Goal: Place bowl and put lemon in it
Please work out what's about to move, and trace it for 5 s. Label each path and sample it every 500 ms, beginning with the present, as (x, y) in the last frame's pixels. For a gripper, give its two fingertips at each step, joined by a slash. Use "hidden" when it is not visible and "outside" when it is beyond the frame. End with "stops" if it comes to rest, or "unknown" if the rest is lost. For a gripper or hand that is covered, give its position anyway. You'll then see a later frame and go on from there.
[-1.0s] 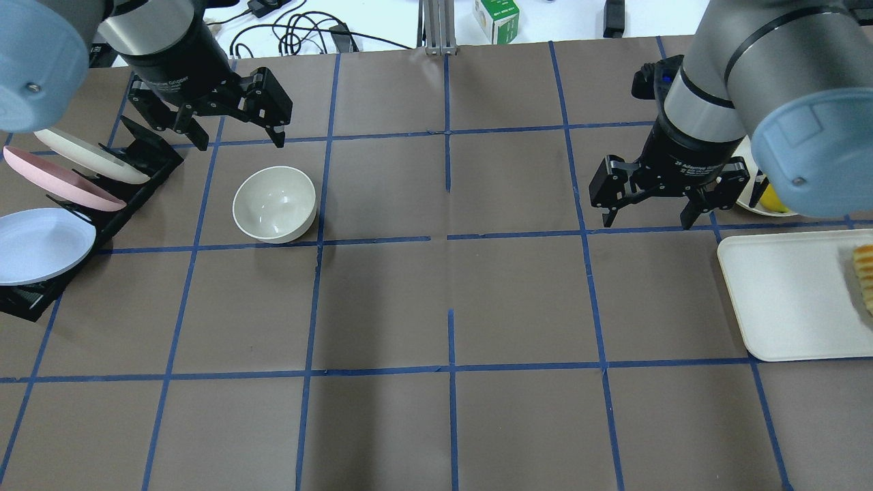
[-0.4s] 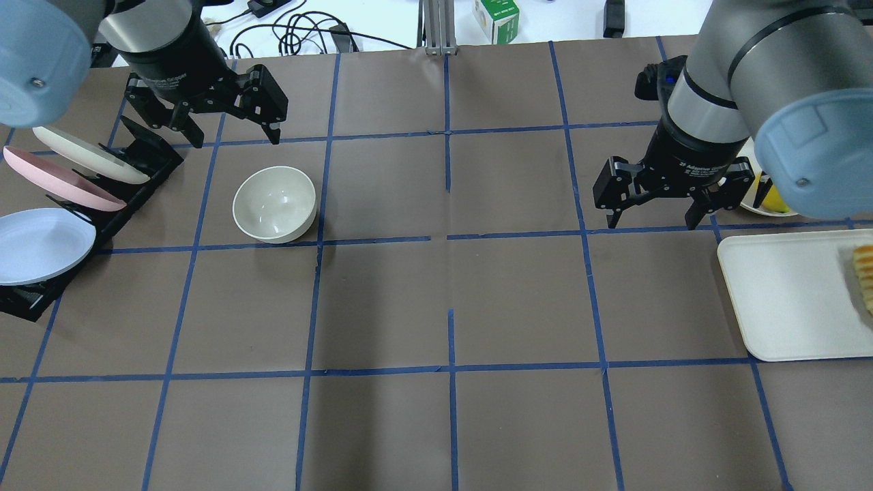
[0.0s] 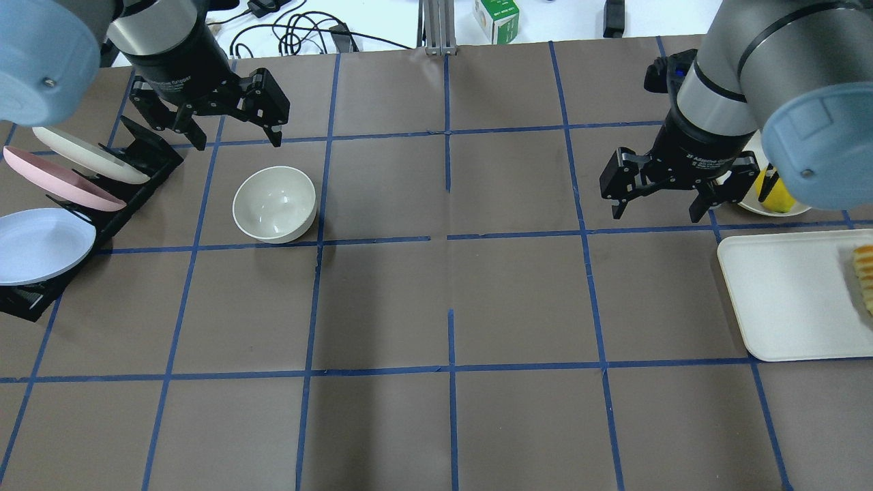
white bowl: (274, 205) (274, 205) (274, 205) (274, 205) (274, 204) (276, 203) (278, 202) (281, 200) (316, 194) (389, 198) (454, 220)
yellow lemon: (777, 190) (777, 190) (777, 190) (777, 190) (778, 189) (783, 186) (788, 183) (807, 176) (777, 175) (711, 175) (665, 171)
robot's left gripper: (209, 145)/(277, 141) (218, 148)/(278, 144) (216, 159)/(266, 156) (224, 189)/(270, 187) (221, 204)/(265, 201) (234, 208)/(261, 207) (250, 209)/(250, 209) (248, 207)/(248, 207) (284, 201)/(284, 201) (385, 209)/(385, 209) (417, 229)/(417, 229)
robot's right gripper: (618, 214)/(689, 217) (664, 191)/(728, 200) (699, 166)/(755, 174) (730, 167)/(786, 170) (758, 180)/(812, 179) (755, 176)/(805, 173) (761, 173)/(793, 171) (784, 161)/(820, 160) (745, 160)/(788, 162) (662, 158)/(705, 158) (638, 157)/(680, 155)

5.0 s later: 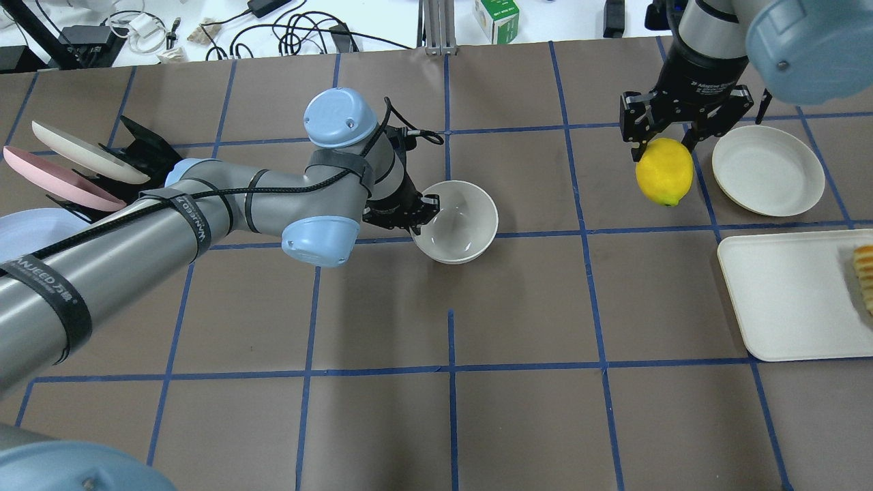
yellow lemon: (664, 170) (617, 174) (575, 180) (534, 187) (495, 193) (463, 205) (440, 216) (434, 224) stops
robot's left gripper: (417, 229)/(417, 229) (413, 227)/(413, 227) (394, 221)/(409, 219) (324, 182)/(375, 175) (248, 165)/(310, 163) (219, 167)/(286, 168) (218, 172)/(285, 173) (219, 172)/(286, 171) (218, 171)/(285, 170) (216, 171)/(284, 170) (207, 171)/(276, 171)
robot's right gripper: (637, 157)/(679, 155) (597, 159)/(638, 158) (552, 173)/(592, 172) (514, 177)/(552, 176) (461, 183)/(496, 182) (435, 192)/(468, 190) (422, 204)/(453, 202) (418, 212)/(448, 212) (415, 216)/(455, 215) (429, 216)/(479, 215) (501, 216)/(560, 217)

